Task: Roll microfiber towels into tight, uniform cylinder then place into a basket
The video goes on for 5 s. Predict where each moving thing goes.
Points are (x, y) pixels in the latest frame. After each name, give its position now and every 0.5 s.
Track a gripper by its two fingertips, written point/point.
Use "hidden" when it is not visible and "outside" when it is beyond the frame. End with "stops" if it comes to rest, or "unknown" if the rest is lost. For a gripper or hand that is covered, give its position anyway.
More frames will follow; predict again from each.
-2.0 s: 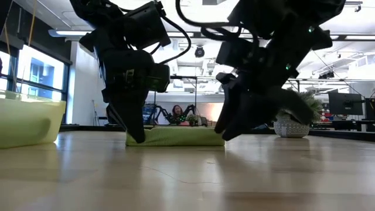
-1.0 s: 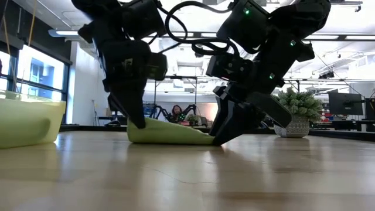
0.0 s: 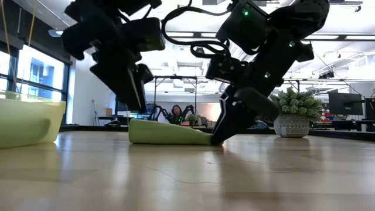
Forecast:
green microfiber towel: (172, 134) (173, 132) (174, 132) (174, 135) (175, 137) (169, 137) (163, 137) (161, 137) (158, 137) (156, 137) (152, 137)
robot's left gripper: (144, 102)/(138, 99) (147, 121)/(144, 122) (151, 95)/(148, 95) (148, 130)/(145, 134) (138, 141)/(138, 142) (130, 133)/(129, 132) (127, 134)/(127, 134) (123, 138)/(123, 138) (123, 139)/(123, 138) (124, 138)/(124, 138) (122, 134)/(123, 133)
robot's right gripper: (216, 150)/(216, 148) (216, 149)/(215, 147) (215, 149)/(214, 148) (214, 149)/(214, 147) (214, 149)/(214, 148) (219, 133)/(219, 133) (204, 136)/(204, 137) (209, 111)/(204, 113) (199, 136)/(195, 128) (198, 137)/(194, 129) (192, 145)/(189, 138)

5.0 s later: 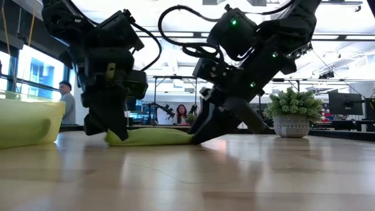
green microfiber towel: (152, 137) (155, 135) (157, 134) (159, 132) (161, 135) (162, 137) (165, 136) (166, 136) (164, 136) stops
robot's left gripper: (122, 134)/(123, 133) (117, 116)/(117, 111) (128, 87)/(126, 82) (132, 93)/(124, 88) (139, 119)/(131, 126) (135, 134)/(134, 136) (128, 140)/(127, 139) (135, 134)/(135, 133) stops
robot's right gripper: (192, 145)/(189, 138) (196, 147)/(196, 146) (202, 150)/(202, 151) (206, 147)/(206, 147) (206, 146)/(206, 146) (203, 138)/(204, 142) (202, 105)/(196, 104) (213, 115)/(205, 107) (207, 129)/(200, 121) (204, 138)/(198, 128) (201, 140)/(194, 128)

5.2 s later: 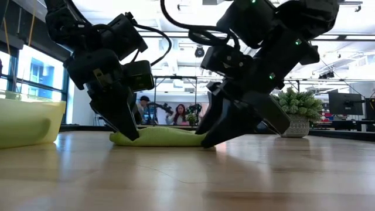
green microfiber towel: (162, 137) (161, 138) (160, 135) (165, 134) (170, 136) (170, 136) (170, 135) (172, 134) (172, 134) (169, 137) (166, 136)
robot's left gripper: (136, 133)/(136, 132) (137, 133)/(136, 131) (128, 107)/(121, 98) (138, 99)/(130, 99) (140, 123)/(135, 129) (133, 143)/(131, 143) (126, 138)/(126, 137) (131, 139)/(131, 138) (131, 139)/(131, 138) (131, 137)/(131, 135) (141, 131)/(141, 124)
robot's right gripper: (202, 146)/(196, 136) (203, 153)/(202, 151) (205, 157)/(205, 157) (210, 148)/(210, 149) (208, 148)/(208, 148) (205, 136)/(206, 141) (205, 117)/(199, 115) (214, 106)/(208, 100) (209, 128)/(204, 118) (210, 150)/(205, 138) (216, 157)/(215, 153)

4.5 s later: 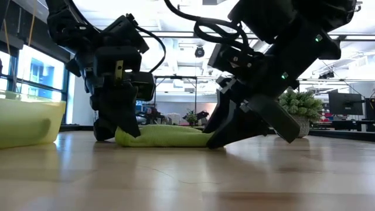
green microfiber towel: (169, 137) (166, 136) (163, 136) (161, 135) (168, 137) (171, 138) (169, 137) (163, 136) (161, 136) (159, 136) (158, 132)
robot's left gripper: (131, 137)/(131, 135) (141, 131)/(141, 124) (141, 118)/(139, 114) (125, 83)/(118, 78) (140, 65)/(133, 59) (144, 125)/(135, 132) (123, 148)/(122, 148) (126, 142)/(126, 141) (129, 141)/(129, 140) (129, 135)/(129, 130) (109, 114)/(105, 108)
robot's right gripper: (210, 150)/(205, 138) (216, 157)/(215, 153) (219, 159)/(219, 159) (212, 149)/(212, 149) (215, 142)/(215, 142) (215, 141)/(215, 143) (217, 116)/(214, 124) (221, 108)/(214, 106) (213, 132)/(205, 122) (209, 152)/(205, 146) (213, 157)/(213, 157)

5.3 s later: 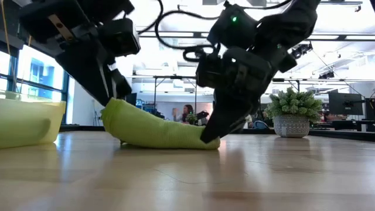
green microfiber towel: (157, 129) (161, 132) (162, 133) (166, 138) (171, 137) (174, 137) stops
robot's left gripper: (112, 96)/(105, 89) (110, 105)/(103, 103) (131, 81)/(125, 79) (139, 127)/(133, 134) (128, 148)/(122, 147) (132, 147)/(129, 137) (136, 145)/(137, 133) (137, 144)/(139, 132) (139, 144)/(140, 132) (139, 144)/(141, 132) (144, 141)/(146, 129)
robot's right gripper: (213, 156)/(213, 157) (215, 153)/(215, 153) (214, 153)/(214, 153) (212, 151)/(213, 154) (214, 110)/(211, 118) (218, 111)/(209, 106) (216, 152)/(206, 139) (237, 132)/(228, 125) (219, 112)/(209, 107) (219, 83)/(210, 84) (195, 137)/(191, 129)

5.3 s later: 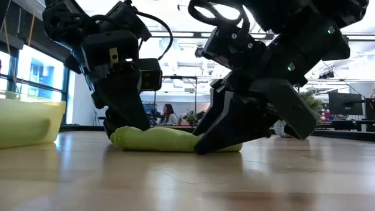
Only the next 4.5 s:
green microfiber towel: (176, 140) (180, 136) (169, 134) (171, 134) (173, 135) (169, 128) (145, 96) (87, 82) (44, 82) (12, 89)
translucent green plastic basket: (28, 121) (28, 121) (28, 121) (28, 121) (28, 121) (28, 121) (28, 121) (28, 121) (28, 121) (19, 120)
robot's left gripper: (145, 139)/(145, 126) (136, 101)/(128, 85) (149, 82)/(137, 79) (158, 107)/(149, 111) (165, 131)/(163, 135) (158, 139)/(158, 139) (146, 73)/(146, 73) (80, 74)/(80, 74) (40, 58)/(41, 58) outside
robot's right gripper: (198, 158)/(194, 147) (205, 161)/(205, 159) (194, 160)/(194, 161) (190, 152)/(190, 152) (188, 151)/(189, 152) (225, 111)/(224, 123) (251, 61)/(248, 72) (248, 45)/(247, 57) (249, 44)/(248, 56) (246, 42)/(245, 54)

